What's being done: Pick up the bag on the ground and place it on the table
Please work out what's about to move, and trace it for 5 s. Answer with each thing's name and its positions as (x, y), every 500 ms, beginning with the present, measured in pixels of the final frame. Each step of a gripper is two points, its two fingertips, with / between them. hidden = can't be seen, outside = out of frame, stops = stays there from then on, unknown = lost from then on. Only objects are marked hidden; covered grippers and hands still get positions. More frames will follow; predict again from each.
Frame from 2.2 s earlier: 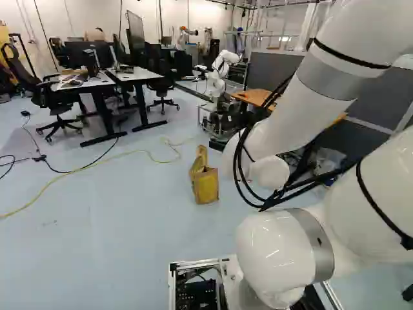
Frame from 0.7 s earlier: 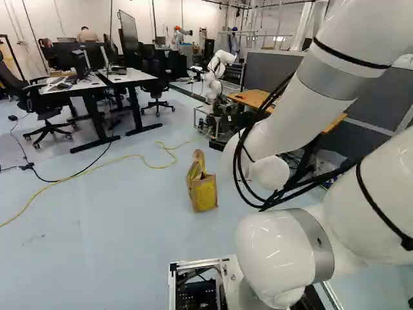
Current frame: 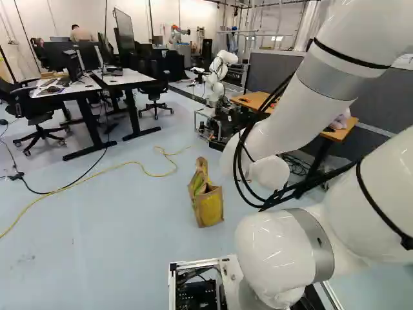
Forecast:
tan and yellow tote bag: (206, 197) (210, 207) (214, 217) (216, 223) stops
robot's right gripper: (214, 139)/(242, 138) (214, 139)/(242, 138) (214, 139)/(242, 138) (213, 139)/(242, 138) (212, 139)/(239, 138) (211, 143)/(236, 142) (210, 147)/(235, 146) (210, 150)/(234, 150) (208, 156)/(231, 157) (206, 159)/(228, 160) (206, 164)/(227, 163)

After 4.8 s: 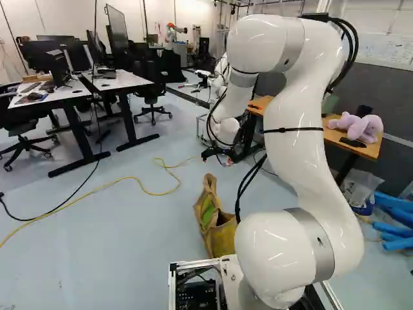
robot's right gripper: (206, 162)/(228, 162) (206, 169)/(226, 164) (207, 175)/(224, 166) (207, 180)/(224, 170) (206, 184)/(223, 175) (206, 188)/(223, 179) (206, 192)/(222, 183) (205, 195)/(221, 186) (205, 199)/(221, 190) (205, 202)/(220, 194) (205, 206)/(220, 197)

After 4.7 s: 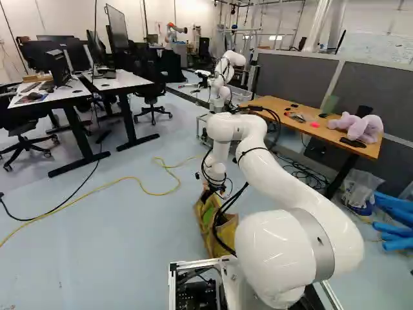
tan and yellow tote bag: (216, 223) (216, 224) (216, 224) (216, 224) (216, 222) (217, 219) (216, 215) (216, 213) (216, 209) (216, 206) (217, 201)
robot's right gripper: (205, 204)/(220, 195) (205, 207)/(220, 198) (206, 208)/(218, 201) (212, 205)/(212, 205) (212, 202)/(213, 202) (212, 199)/(213, 198) (213, 195)/(214, 195) (213, 192)/(214, 191) (213, 188)/(214, 188) (214, 184)/(215, 184) (214, 180)/(215, 180)

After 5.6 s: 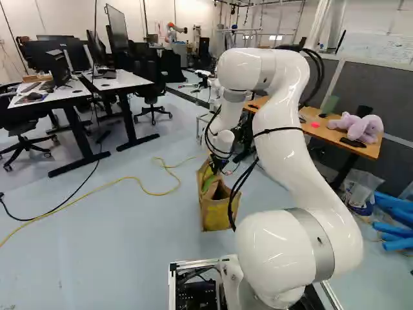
tan and yellow tote bag: (217, 196) (217, 191) (217, 186) (218, 180) (219, 175) (219, 172) (219, 169) (219, 167) (221, 165) (224, 165) (228, 165)
robot's right gripper: (215, 175)/(216, 175) (215, 170)/(216, 170) (216, 166)/(217, 166) (216, 160)/(217, 160) (216, 155)/(217, 155) (216, 152)/(217, 152) (215, 148)/(217, 148) (215, 146)/(216, 145) (217, 144)/(218, 144) (218, 143)/(219, 143) (221, 142)/(222, 142)

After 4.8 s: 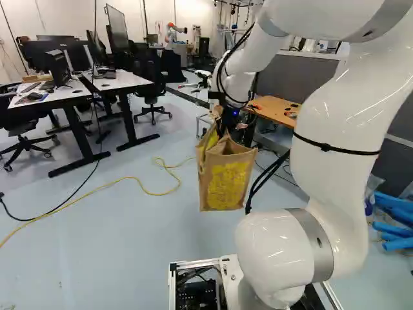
tan and yellow tote bag: (225, 165) (231, 165) (237, 165) (243, 163) (246, 160) (245, 151) (244, 140) (244, 130) (245, 121) (245, 114) (245, 112)
robot's right gripper: (219, 143)/(221, 143) (223, 142)/(224, 141) (226, 139)/(228, 139) (230, 136)/(231, 136) (231, 131)/(232, 131) (230, 123)/(231, 123) (228, 113)/(229, 113) (227, 105)/(228, 105) (227, 97)/(228, 97) (227, 89)/(228, 89) (227, 89)/(228, 89)

